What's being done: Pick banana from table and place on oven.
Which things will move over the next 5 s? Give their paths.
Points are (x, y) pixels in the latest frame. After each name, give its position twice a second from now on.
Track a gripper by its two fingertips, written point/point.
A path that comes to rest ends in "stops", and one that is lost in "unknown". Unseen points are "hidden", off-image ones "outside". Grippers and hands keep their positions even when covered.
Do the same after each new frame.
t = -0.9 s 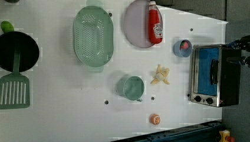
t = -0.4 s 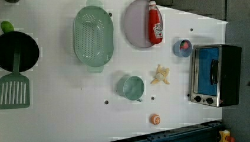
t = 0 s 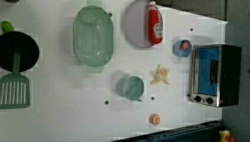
peeled toy banana: (161, 75) (161, 75) (161, 75) (161, 75) (160, 75) (160, 75) (192, 74) (223, 72) (248, 71) (241, 73) (234, 74)
black robot gripper: (248, 71)/(249, 86) (186, 68)/(195, 82) (172, 70)/(181, 82) (157, 72)/(167, 83) (152, 74)/(160, 82) (153, 78)/(157, 81) outside outside outside outside (237, 73)/(245, 81)

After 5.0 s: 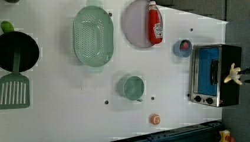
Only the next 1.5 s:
black robot gripper: (237, 73)/(245, 81) outside outside (226, 59)/(237, 76)

